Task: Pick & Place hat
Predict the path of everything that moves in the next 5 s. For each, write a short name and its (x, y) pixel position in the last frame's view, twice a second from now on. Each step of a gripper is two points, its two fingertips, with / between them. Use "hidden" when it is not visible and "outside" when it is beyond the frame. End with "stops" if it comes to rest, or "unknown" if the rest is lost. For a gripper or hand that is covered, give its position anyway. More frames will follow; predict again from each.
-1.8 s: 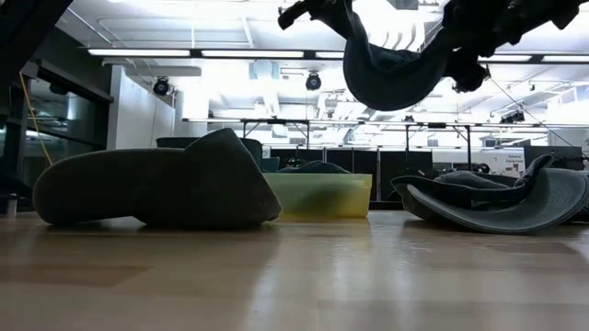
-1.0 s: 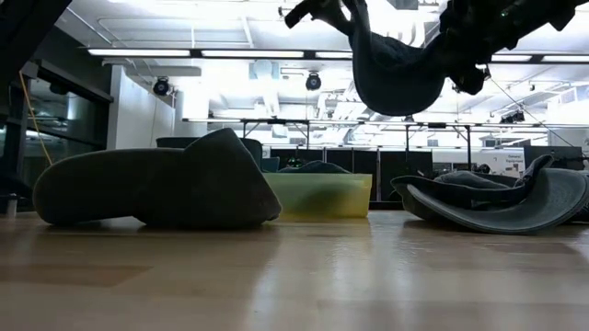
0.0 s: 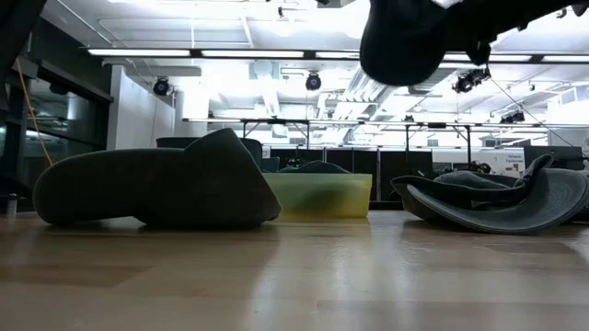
robot's left gripper: (325, 4)/outside outside outside outside outside outside outside outside outside outside outside
robot's right gripper: (422, 44)/(422, 45) (440, 2)/(440, 2) outside outside outside outside outside outside outside outside outside/(467, 1)

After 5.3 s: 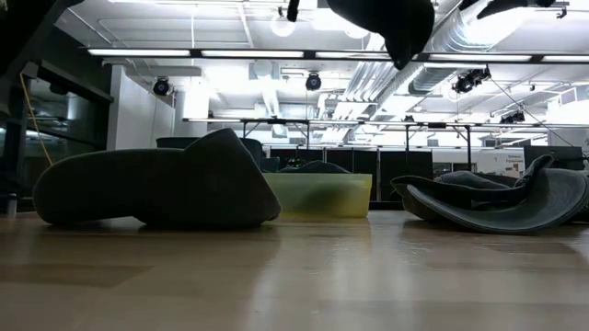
dark navy baseball cap: (385, 11) (386, 8) (389, 4) (392, 0) (395, 0) (394, 0) (395, 7) (396, 18) (384, 60) (352, 85) (322, 105)
robot's left gripper: outside outside outside outside outside outside outside (338, 31)/(336, 5) (326, 28)/(324, 4) outside outside
robot's right gripper: (456, 10)/(472, 18) (418, 7)/(421, 31) (409, 5)/(410, 29) (387, 7)/(389, 29) outside outside outside (385, 9)/(385, 9) (378, 46)/(379, 46) (352, 74)/(352, 74) (322, 91)/(322, 92)

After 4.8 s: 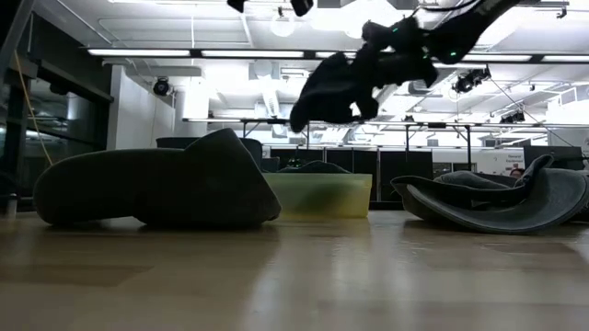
dark navy baseball cap: (329, 92) (311, 124) (313, 143) (315, 147) (316, 150) (317, 151) (318, 152) (320, 156) stops
robot's right gripper: (330, 79)/(330, 79) (312, 108)/(312, 109) (312, 127)/(312, 128) (312, 136)/(313, 137) (309, 132)/(315, 146) (310, 123)/(317, 145) (328, 129)/(339, 148) (346, 141)/(362, 154) (354, 131)/(370, 143) (372, 131)/(373, 132) (367, 149)/(367, 149)

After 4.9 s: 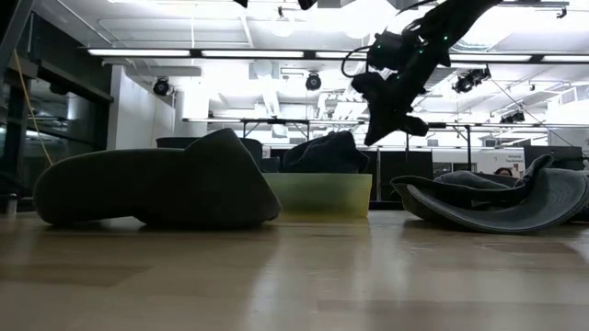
robot's right gripper: (366, 144)/(366, 144) (357, 159)/(357, 159) (341, 173)/(341, 173) (340, 181)/(340, 181) (341, 167)/(341, 167) (355, 155)/(355, 155) (346, 138)/(346, 138) (324, 157)/(324, 157) (324, 182)/(324, 182) (309, 157)/(309, 157) (318, 161)/(318, 161)

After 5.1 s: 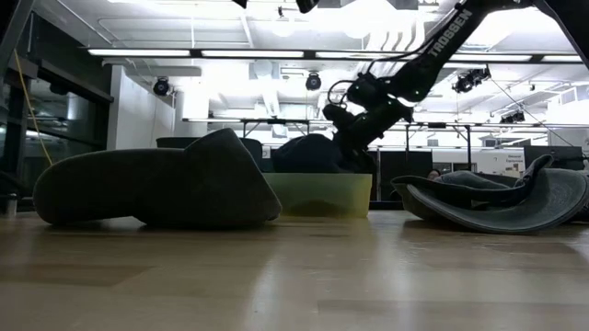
robot's right gripper: (321, 163)/(321, 163) (334, 157)/(334, 157) (358, 160)/(358, 160) (354, 163)/(354, 163) (347, 172)/(347, 172) (351, 185)/(351, 185) (352, 165)/(352, 165) (380, 142)/(385, 145) (412, 151)/(427, 154) (435, 181)/(454, 178) (431, 201)/(451, 199)

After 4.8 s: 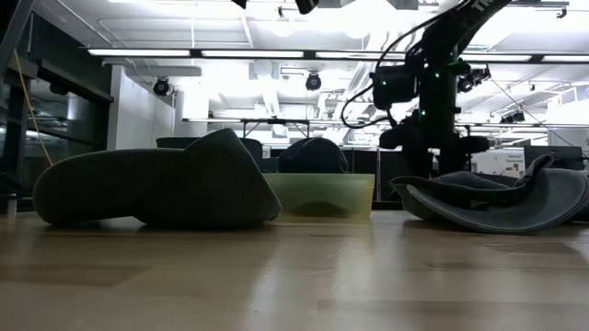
grey baseball cap: (492, 198) (493, 196) (495, 194) (494, 189) (467, 163) (445, 133) (427, 103) (410, 60) (402, 26) (407, 6) (420, 0)
grey slipper: (520, 197) (520, 197) (521, 196) (504, 188) (471, 158) (468, 143) (465, 143) (466, 143) (444, 178) (433, 197) (433, 198)
robot's right gripper: (422, 194)/(443, 194) (432, 201)/(452, 199) (440, 200)/(444, 199) (423, 179)/(423, 179) (399, 136)/(400, 136) (385, 94)/(385, 94) (379, 59)/(380, 59) (377, 24)/(377, 24) outside outside outside

